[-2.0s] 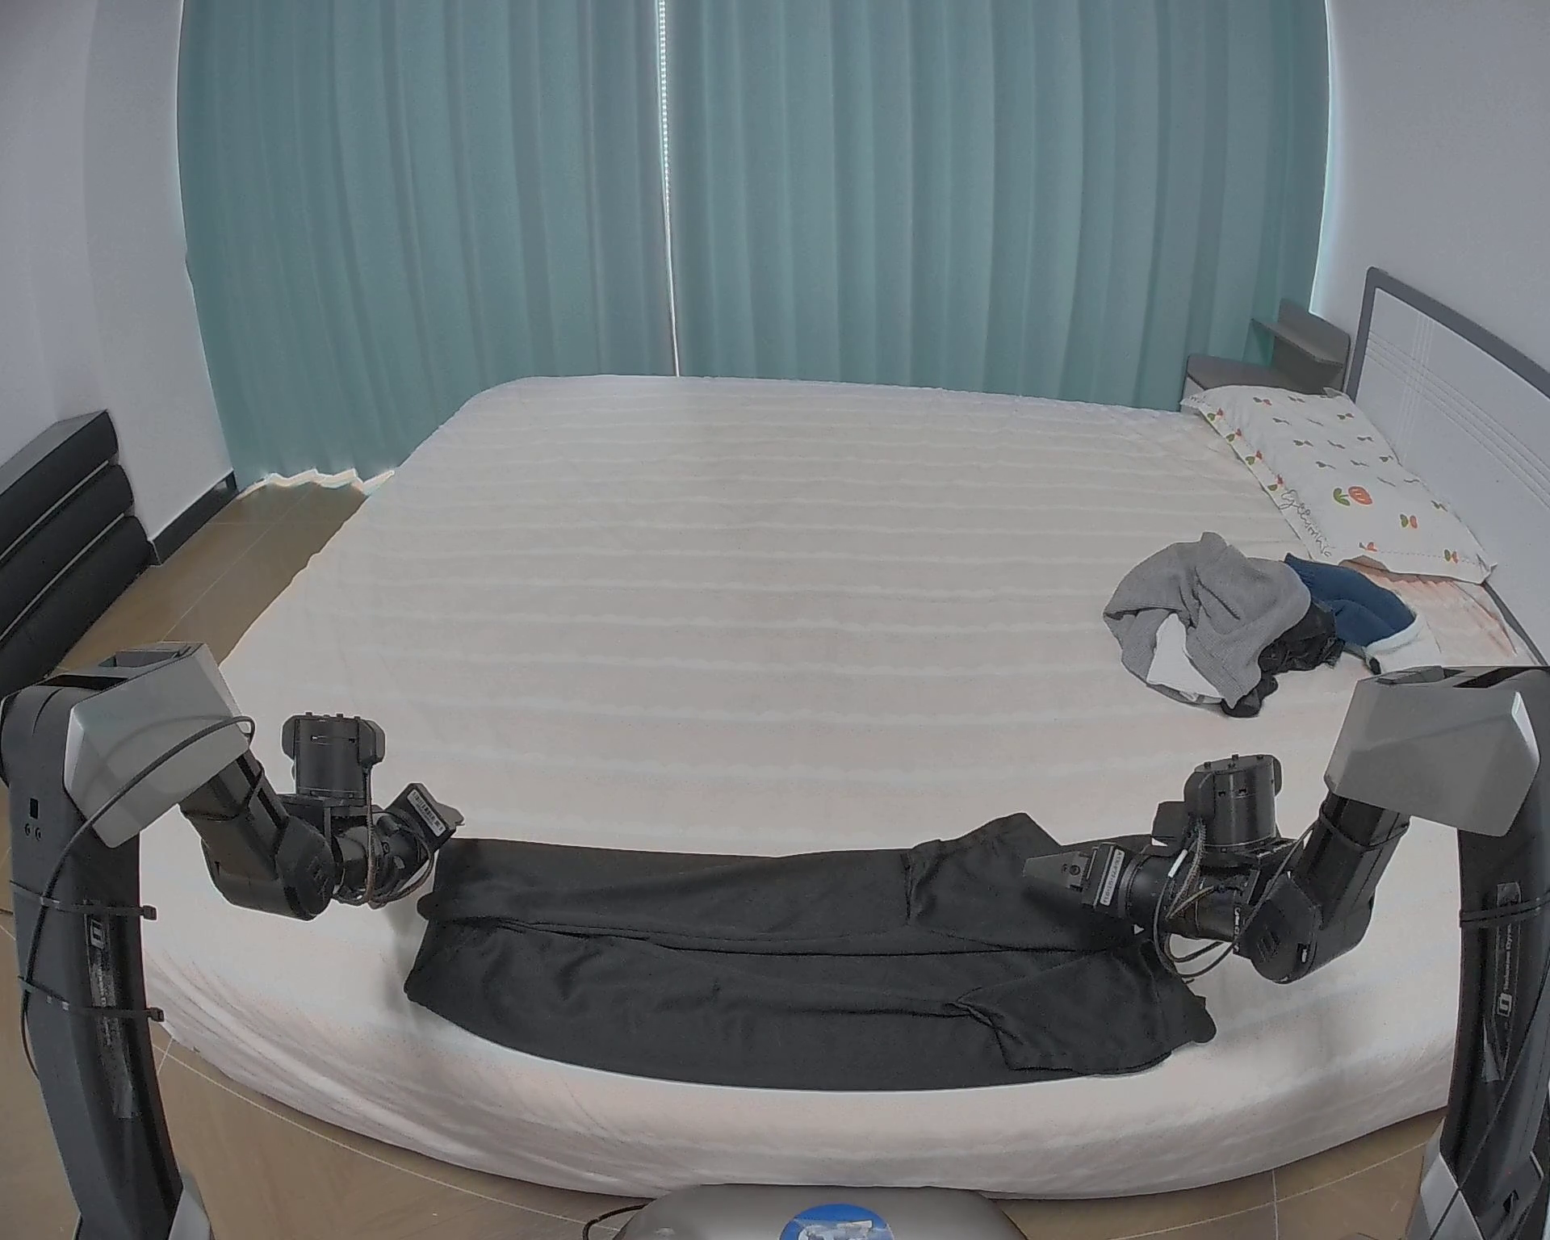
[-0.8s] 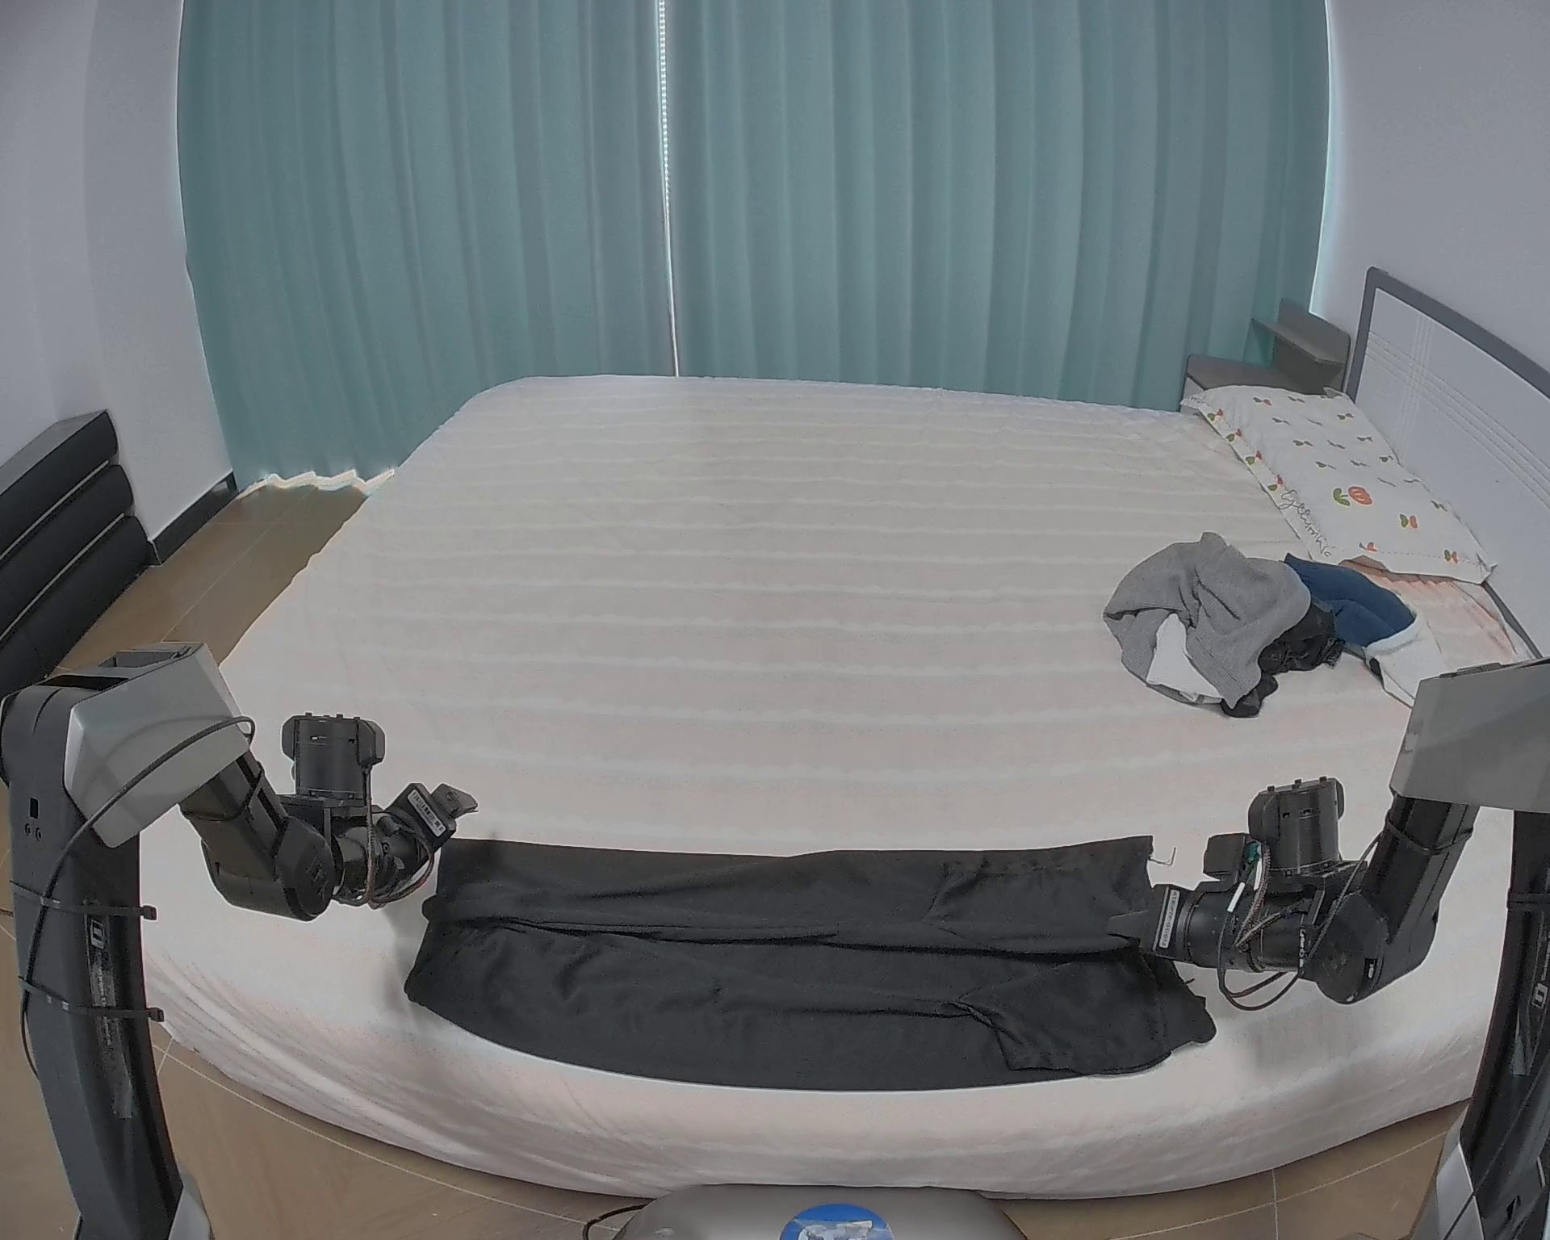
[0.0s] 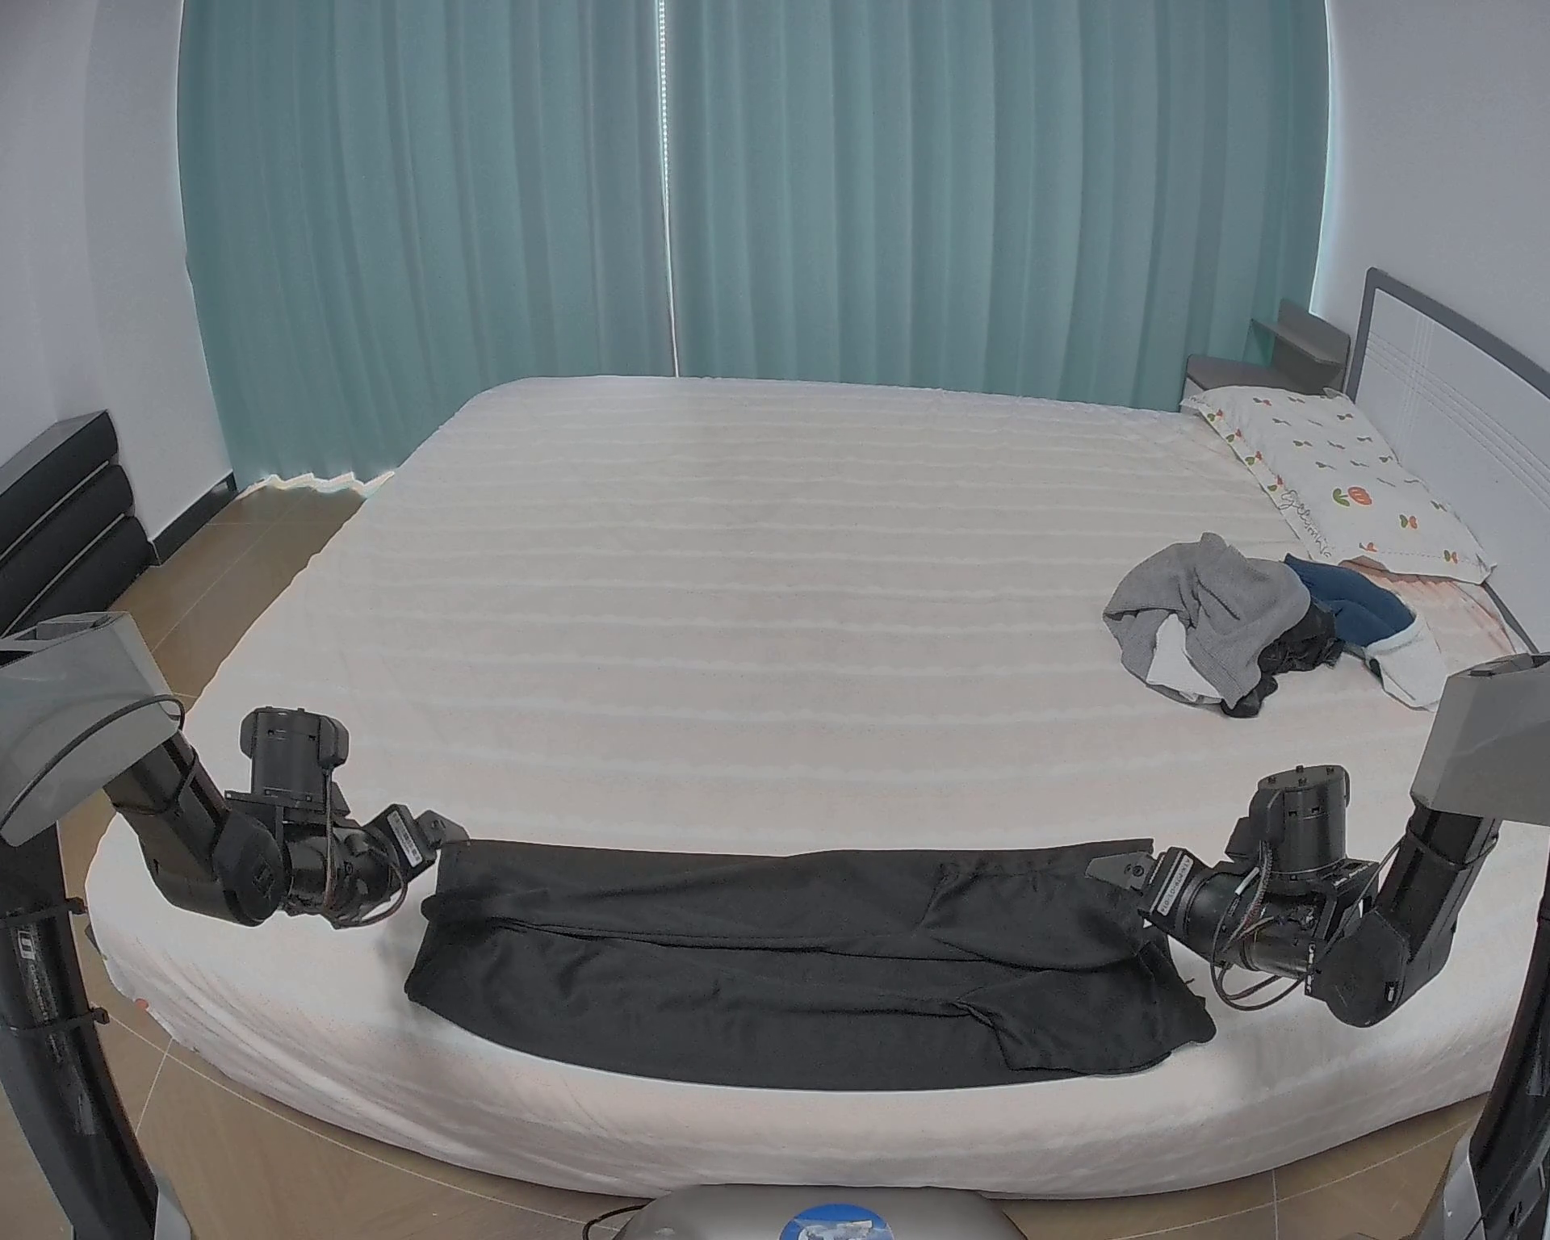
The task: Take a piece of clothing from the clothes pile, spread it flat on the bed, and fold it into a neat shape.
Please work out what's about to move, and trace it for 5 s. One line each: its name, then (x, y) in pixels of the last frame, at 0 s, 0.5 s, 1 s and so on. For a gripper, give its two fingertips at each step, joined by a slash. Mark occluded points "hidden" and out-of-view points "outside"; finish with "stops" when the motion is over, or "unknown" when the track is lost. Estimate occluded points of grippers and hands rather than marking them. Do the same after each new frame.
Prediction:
robot's left gripper: (387, 902)/(464, 849) (412, 926)/(494, 872) (443, 902)/(447, 899) (447, 882)/(452, 879) (450, 882)/(454, 878) (451, 878)/(455, 875) (442, 771)/(446, 767) (433, 847)/(438, 845) (439, 898)/(444, 896) (397, 920)/(488, 896) (404, 898)/(494, 870)
robot's right gripper: (1098, 858)/(1167, 910) (1076, 883)/(1147, 947) (1062, 904)/(1132, 970) (1040, 892)/(1108, 965) (1090, 910)/(1094, 914) (1092, 851)/(1096, 856) (1098, 732)/(1101, 736) (1113, 836)/(1117, 839) (1111, 911)/(1115, 913) (1083, 895)/(1138, 932) (1121, 862)/(1184, 931)

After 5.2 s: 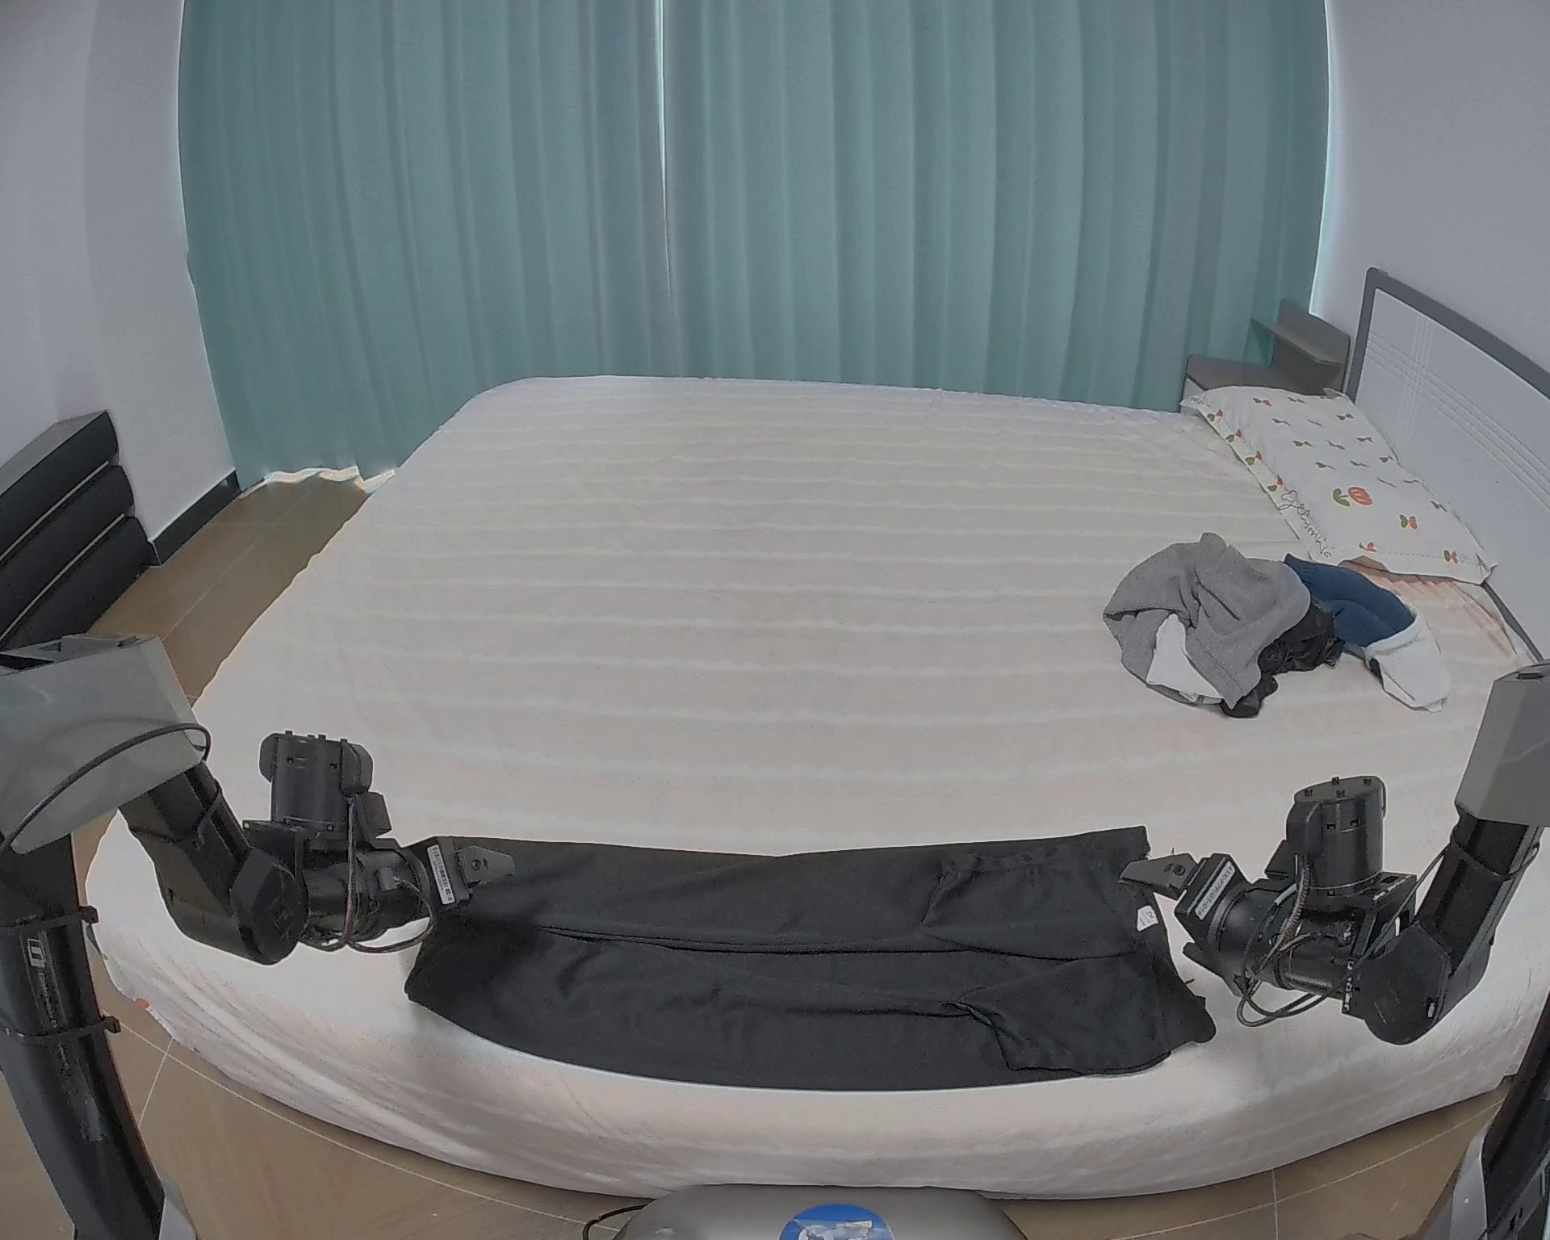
black garment: (809, 959) (809, 959) (809, 959) (808, 959) (806, 959) (805, 945) (802, 920) (797, 920) (744, 924) (692, 928) (643, 937)
robot's left gripper: (419, 894)/(506, 867) (431, 891)/(516, 880) (430, 916)/(516, 913) (469, 916)/(478, 916) (464, 902)/(471, 902) (463, 896)/(470, 896) (465, 873)/(472, 872) (479, 853)/(486, 852) (509, 841)/(517, 840) (606, 847)/(615, 846) (691, 860)/(701, 859)

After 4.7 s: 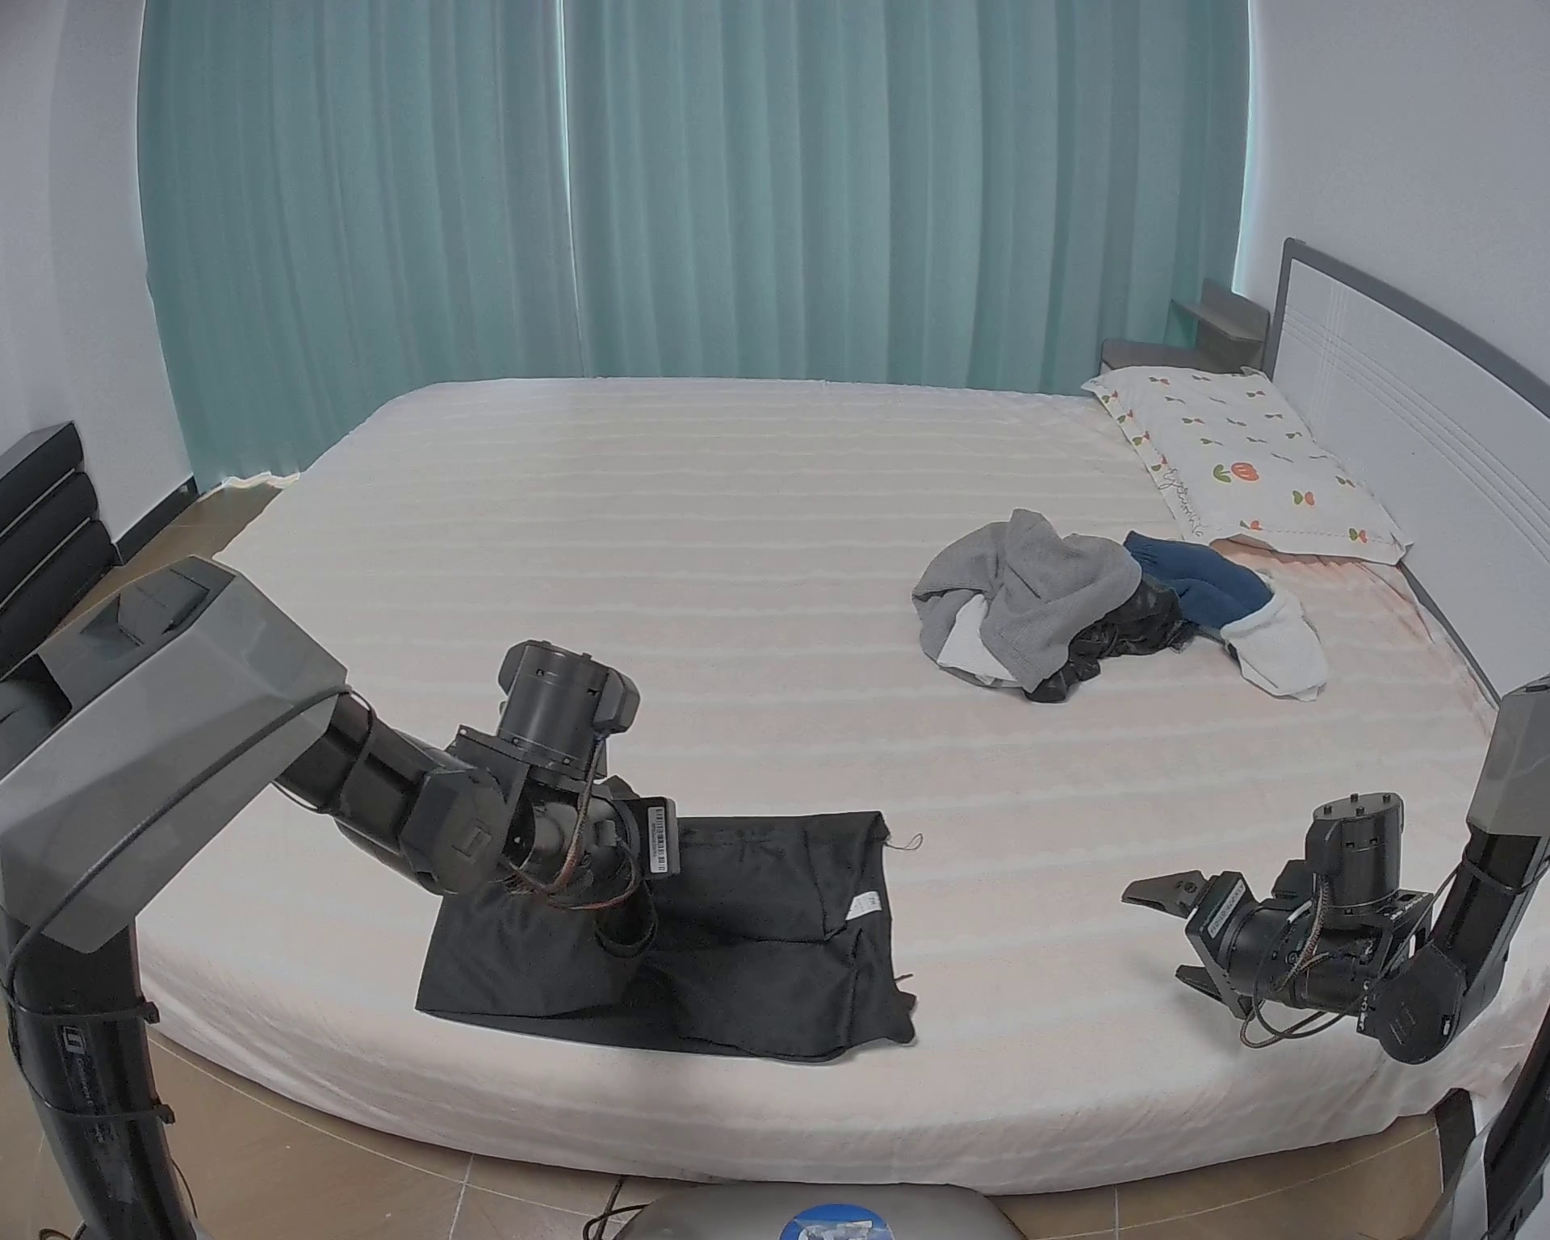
black garment: (671, 930) (624, 942) (610, 947) (613, 948) (628, 951) (710, 952) (813, 952) (854, 959) (855, 964) stops
robot's left gripper: (644, 849)/(653, 849) (702, 867)/(711, 867) (653, 879)/(774, 871) (540, 884)/(651, 844) (470, 901)/(551, 830) (446, 911)/(520, 837) (448, 924)/(522, 852) (449, 931)/(523, 860) stops
robot's right gripper: (1133, 882)/(1182, 959) (1131, 883)/(1181, 961) (1130, 887)/(1180, 964) (1103, 900)/(1158, 973) (996, 926)/(1076, 984) (924, 921)/(1020, 958) (923, 926)/(1022, 953) (935, 938)/(1035, 960) (982, 971)/(1004, 975) (1048, 1001)/(1054, 1001) (1009, 987)/(1108, 1002)

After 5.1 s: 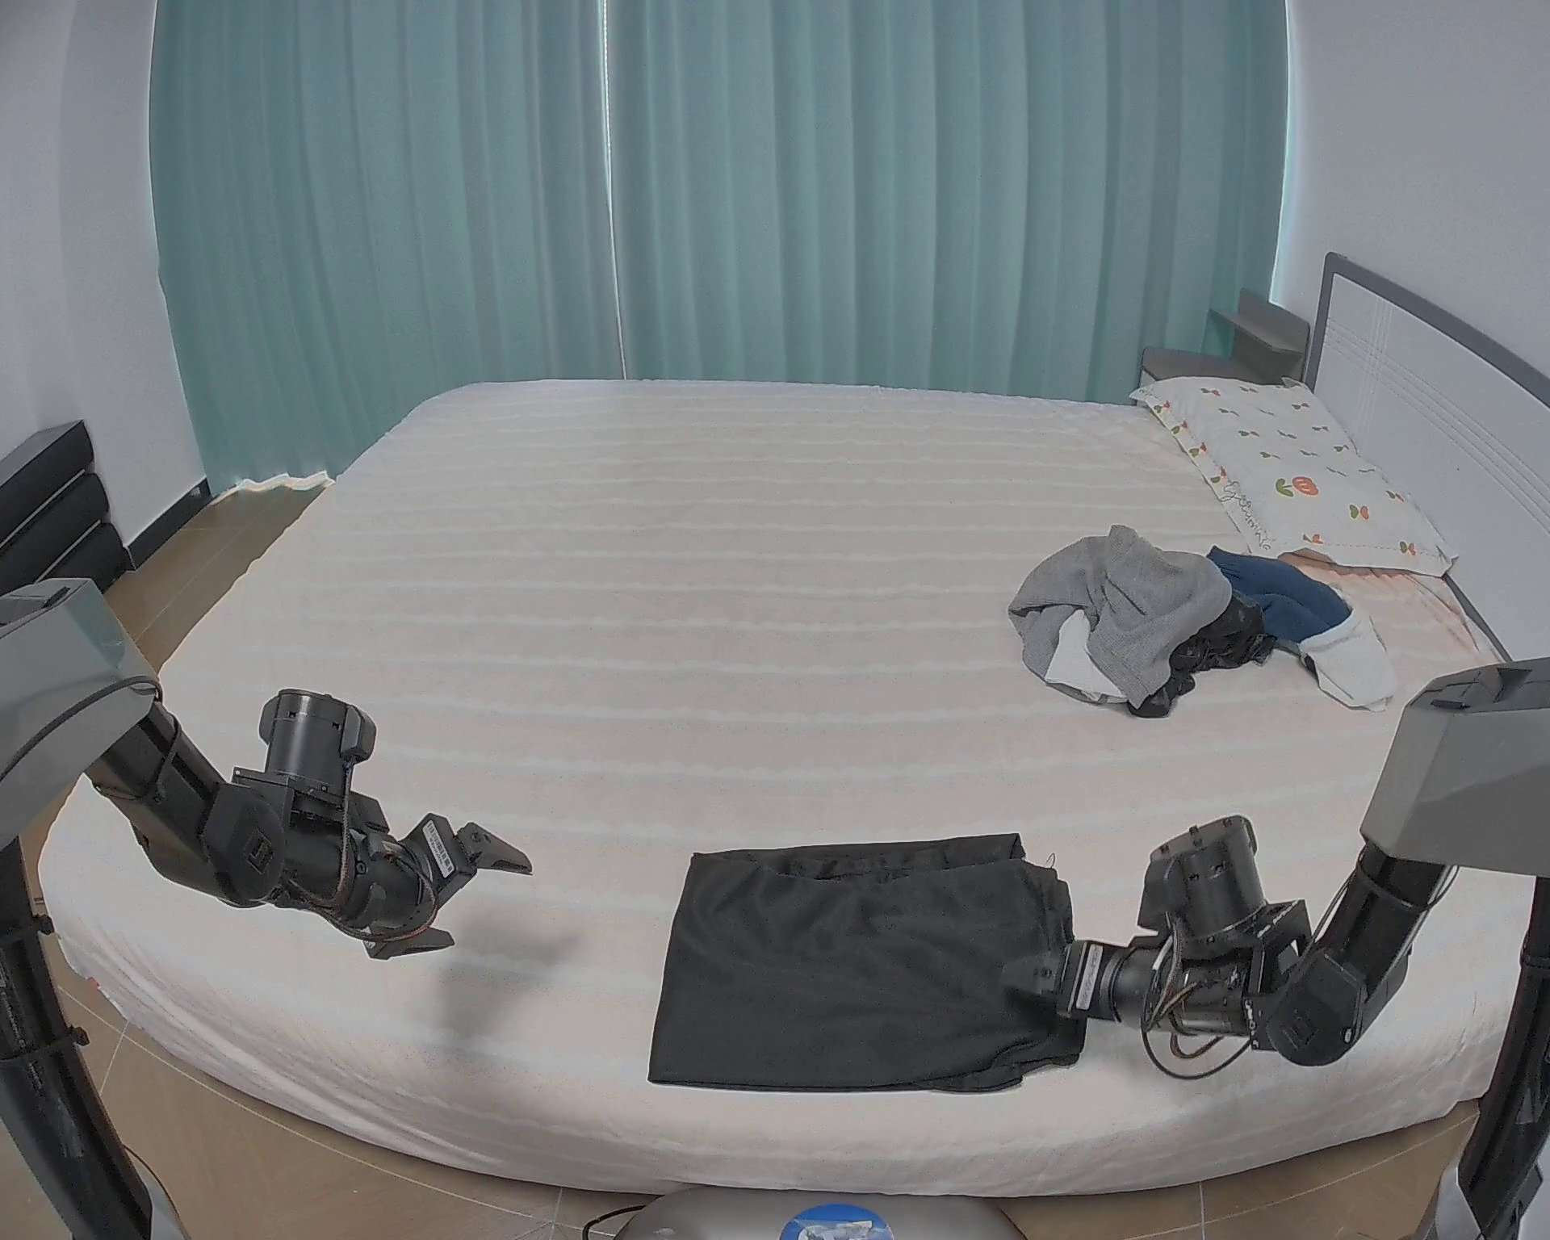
black garment: (865, 966) (865, 965) (866, 965) (869, 964) (873, 962) (869, 953) (865, 945) (867, 937) (870, 929) stops
robot's right gripper: (1012, 948)/(1108, 970) (1003, 826)/(1078, 879) (1020, 841)/(1062, 874) (1066, 831)/(1070, 834) (1073, 817)/(1082, 826) (1064, 832)/(1131, 890) (1028, 936)/(1103, 979) (1057, 956)/(1075, 966) (1088, 979)/(1092, 981) (1097, 988)/(1102, 990) (1064, 939)/(1136, 979)

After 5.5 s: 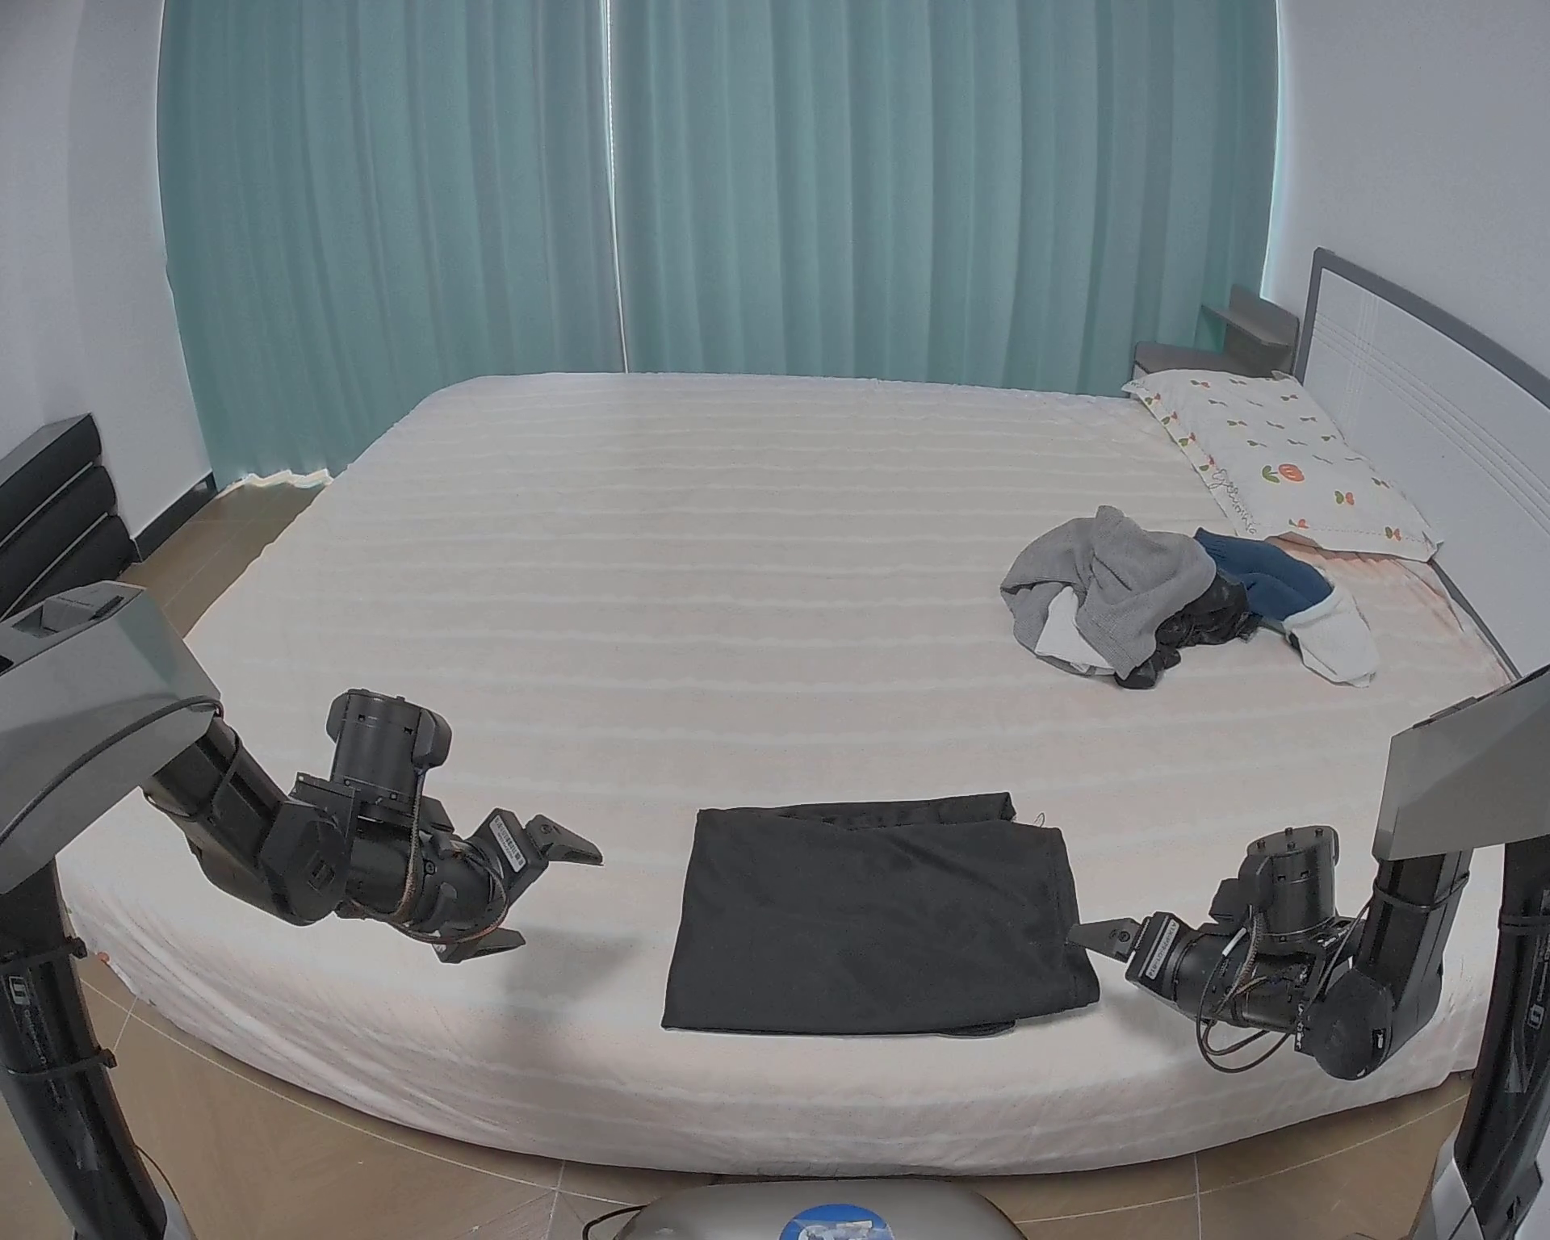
black garment: (874, 920) (798, 927) (773, 935) (773, 935) (772, 935) (771, 935) (773, 936) (782, 941) stops
robot's left gripper: (526, 940)/(602, 862) (526, 921)/(604, 846) (535, 911)/(621, 858) (549, 932)/(639, 894) (580, 928)/(618, 912) (593, 923)/(599, 920) stops

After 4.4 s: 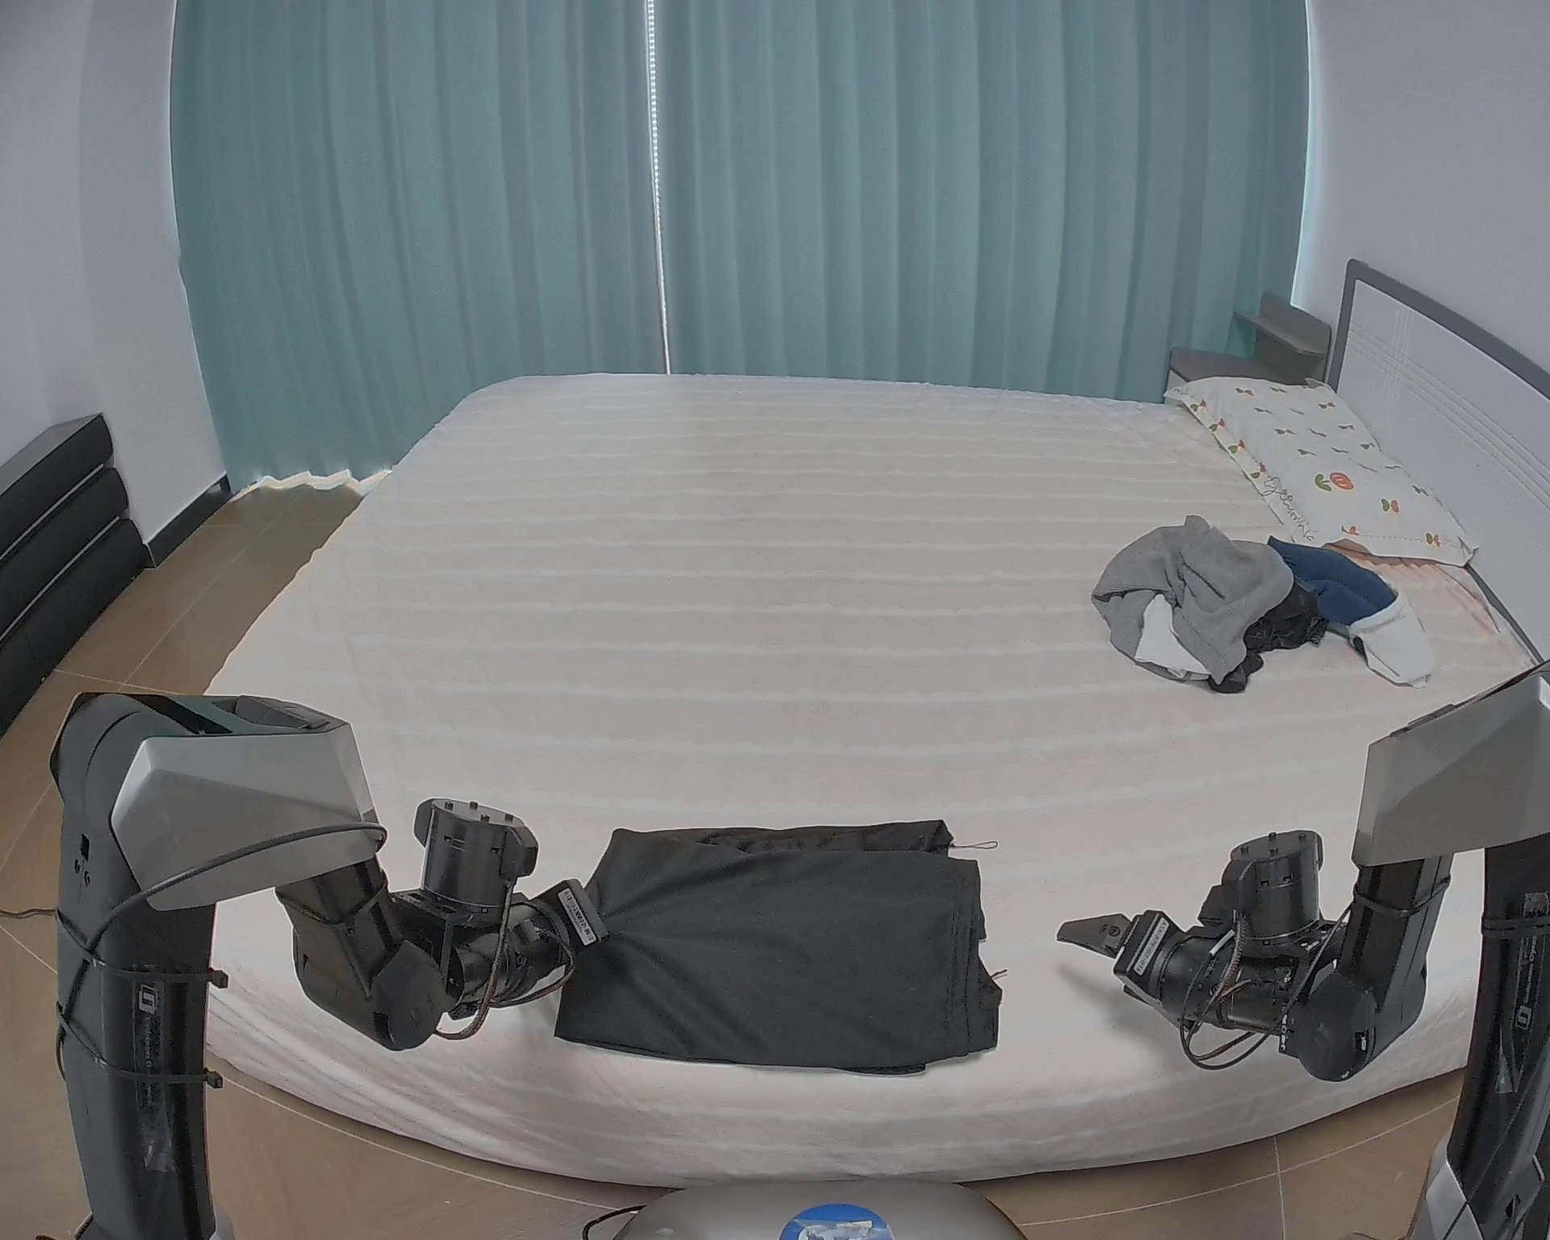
black garment: (782, 947) (782, 951) (781, 958) (778, 966) (776, 975) stops
robot's left gripper: (580, 924)/(586, 921) (580, 926)/(586, 923) (582, 927)/(590, 923) (535, 944)/(619, 893) (500, 904)/(584, 846) (428, 813)/(525, 757) (263, 703)/(378, 653) (113, 700)/(228, 656) (2, 804)/(105, 786) outside outside
robot's right gripper: (1067, 920)/(1130, 975) (1067, 920)/(1130, 975) (1066, 921)/(1129, 976) (1065, 916)/(1129, 971) (1017, 926)/(1095, 969) (1050, 880)/(1139, 909) (1187, 808)/(1286, 812) (1355, 867)/(1442, 848) (1446, 915)/(1527, 889) (1479, 1008)/outside (1531, 1005)/outside

